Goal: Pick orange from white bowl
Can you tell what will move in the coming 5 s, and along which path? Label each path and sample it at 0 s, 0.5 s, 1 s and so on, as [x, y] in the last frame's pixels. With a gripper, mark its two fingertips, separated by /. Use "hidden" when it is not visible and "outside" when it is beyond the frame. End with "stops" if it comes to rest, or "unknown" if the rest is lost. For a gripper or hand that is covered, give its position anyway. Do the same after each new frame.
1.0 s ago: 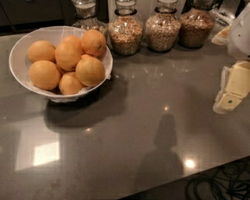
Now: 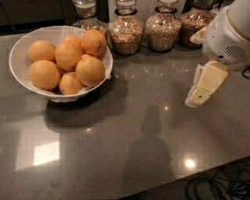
robot gripper: [189, 104]/[191, 39] [158, 89]/[165, 26] [149, 87]/[159, 23] [143, 88]/[153, 25] [126, 91]/[134, 30] [112, 93]/[120, 35] [105, 96]/[115, 38] [100, 96]/[109, 42] [95, 91]/[103, 43] [89, 87]/[97, 45] [85, 87]/[93, 46]

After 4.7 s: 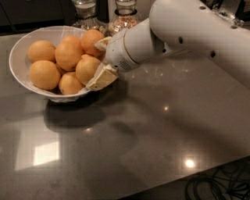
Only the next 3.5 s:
orange: [90, 71] [90, 71] [90, 71] [90, 71] [88, 72] [85, 72] [84, 72] [80, 64]
robot gripper: [88, 87]/[95, 45] [84, 87]/[91, 47] [82, 89]/[89, 52] [84, 92]/[89, 58] [84, 90]/[87, 59] [82, 86]/[84, 59] [81, 86]/[82, 59] [79, 79]/[79, 50]

